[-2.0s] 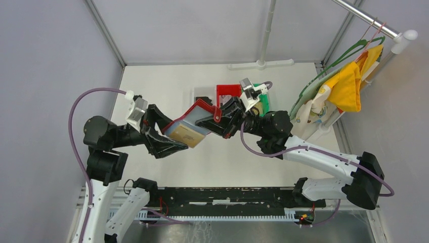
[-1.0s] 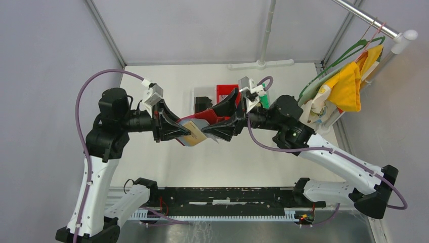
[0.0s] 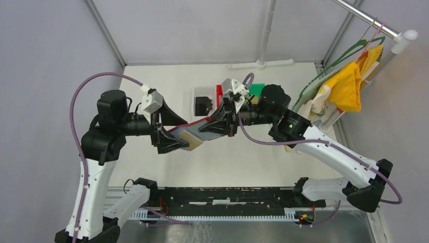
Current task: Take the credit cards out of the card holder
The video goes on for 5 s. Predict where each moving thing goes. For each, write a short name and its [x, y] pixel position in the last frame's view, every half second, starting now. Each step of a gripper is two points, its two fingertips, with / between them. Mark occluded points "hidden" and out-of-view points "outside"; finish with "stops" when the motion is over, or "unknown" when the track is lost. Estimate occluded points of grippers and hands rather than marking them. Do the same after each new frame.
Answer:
red card holder: [196, 132] [191, 124] [193, 128] [195, 126] [196, 124] [196, 124] [196, 125] [196, 125] [196, 126] [196, 129] [196, 130]
gold credit card: [190, 140] [183, 129] [186, 133] [186, 130] [186, 127] [185, 126] [185, 127] [185, 128] [187, 129] [189, 132] [189, 132]
robot's left gripper: [188, 123]/[190, 143] [187, 126]/[188, 146] [189, 131]/[189, 137] [190, 122]/[191, 138] [193, 121]/[193, 125] [190, 121]/[190, 125] [190, 124]/[191, 128] [189, 124]/[190, 128] [189, 125]/[190, 133] [189, 129]/[190, 137] [190, 127]/[190, 132]
robot's right gripper: [199, 127]/[199, 127] [201, 118]/[201, 118] [204, 122]/[204, 122] [207, 121]/[207, 121] [208, 119]/[208, 119] [210, 121]/[209, 114] [204, 128]/[206, 112] [201, 128]/[201, 127] stops

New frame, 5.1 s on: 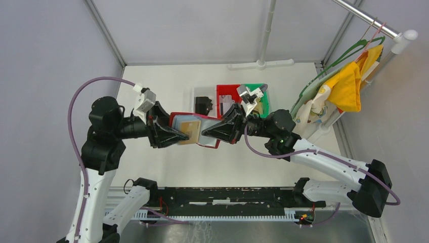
red card holder: [196, 130] [190, 128] [192, 128] [191, 119] [190, 110] [193, 113] [195, 117] [194, 115] [194, 115] [196, 118] [199, 122]
gold credit card: [189, 132] [184, 130] [187, 131] [186, 122] [184, 111] [187, 114] [192, 119] [192, 118] [191, 119] [193, 121] [196, 125]
robot's left gripper: [189, 127]/[190, 135] [190, 130]/[189, 142] [190, 131]/[190, 136] [188, 126]/[189, 131] [182, 113]/[185, 116] [188, 118]/[190, 121] [193, 122]/[194, 125] [193, 122]/[194, 125] [193, 122]/[193, 125] [193, 124]/[194, 130] [194, 126]/[194, 129]
robot's right gripper: [202, 130]/[202, 130] [198, 128]/[198, 128] [200, 128]/[200, 128] [203, 123]/[206, 111] [210, 111]/[214, 98] [195, 123]/[195, 118] [198, 126]/[197, 121] [201, 128]/[200, 122] [199, 124]/[198, 121] [198, 122]/[198, 122] [203, 128]/[203, 128]

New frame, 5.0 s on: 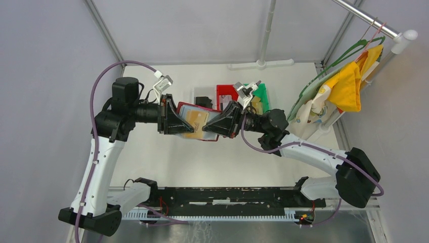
red card holder: [198, 121] [200, 122] [199, 120] [198, 117] [200, 117] [200, 114] [198, 111] [195, 109] [193, 109] [194, 112] [195, 115]
gold credit card: [196, 125] [199, 125] [198, 124] [198, 121] [202, 121] [204, 119] [211, 114] [230, 107] [252, 102] [255, 105] [255, 107]
robot's left gripper: [194, 126]/[194, 129] [194, 126]/[194, 129] [193, 124]/[193, 127] [193, 121]/[193, 124] [193, 120]/[193, 123] [193, 118]/[193, 121] [193, 116]/[194, 119] [185, 108]/[188, 111] [185, 111]/[188, 114] [188, 116]/[190, 119] [188, 118]/[190, 121]
robot's right gripper: [203, 127]/[203, 127] [209, 131]/[208, 129] [204, 127]/[203, 126] [203, 123]/[202, 122] [208, 122]/[208, 122] [206, 123]/[205, 121] [207, 120]/[207, 120] [239, 98]/[239, 98] [256, 97]/[256, 97] [254, 106]/[254, 106] [252, 105]/[253, 105]

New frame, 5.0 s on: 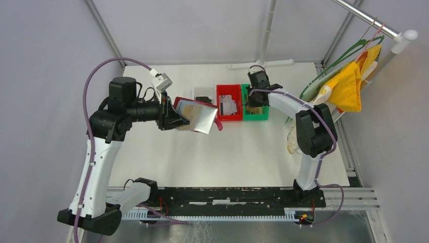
red card holder: [195, 115] [196, 116] [198, 124] [196, 126] [196, 127] [196, 130] [197, 132] [196, 130] [196, 129] stops
robot's left gripper: [188, 118]/[190, 121] [188, 119]/[190, 122] [189, 127]/[190, 130] [189, 129]/[189, 132] [188, 128]/[189, 132] [187, 124]/[189, 133] [186, 126]/[188, 133] [186, 123]/[189, 133] [188, 128]/[190, 137] stops
robot's right gripper: [252, 105]/[253, 105] [246, 93]/[256, 91] [232, 92]/[243, 79] [212, 122]/[215, 105] [204, 125]/[205, 121] [204, 125]/[204, 125] [204, 127]/[204, 127] [204, 128]/[204, 128] [204, 126]/[204, 126] [205, 130]/[204, 124] [200, 129]/[200, 125]

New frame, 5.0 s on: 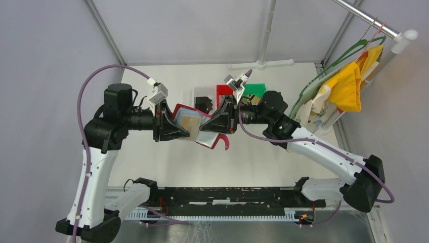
robot's left gripper: [189, 130]/[190, 133] [187, 124]/[190, 133] [186, 127]/[188, 137] [187, 132]/[188, 139] [187, 133]/[187, 140] [186, 127]/[188, 135] [186, 122]/[189, 131] [190, 128]/[190, 137] [190, 130]/[190, 134] [183, 119]/[185, 123] [182, 120]/[184, 125]

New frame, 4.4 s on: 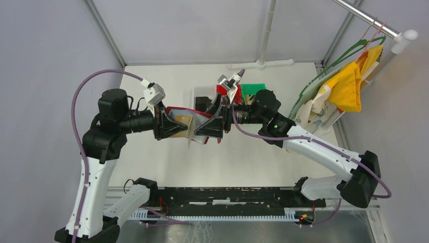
red card holder: [191, 125] [190, 126] [189, 127] [193, 136] [192, 147] [189, 150] [188, 149] [189, 137] [191, 114] [191, 105] [192, 99]
robot's left gripper: [186, 122]/[187, 126] [182, 119]/[184, 124] [185, 120]/[187, 130] [185, 100]/[192, 119] [191, 120]/[194, 139] [191, 137]/[190, 153] [190, 144]/[189, 156] [192, 127]/[193, 139] [189, 100]/[195, 110] [189, 96]/[195, 104] [189, 96]/[196, 110]
robot's right gripper: [194, 132]/[194, 123] [196, 129]/[197, 122] [198, 127]/[198, 127] [199, 136]/[199, 136] [196, 146]/[196, 146] [192, 150]/[192, 150] [189, 150]/[189, 150] [197, 139]/[199, 120] [211, 123]/[218, 105] [205, 113]/[211, 99] [197, 99]/[197, 99]

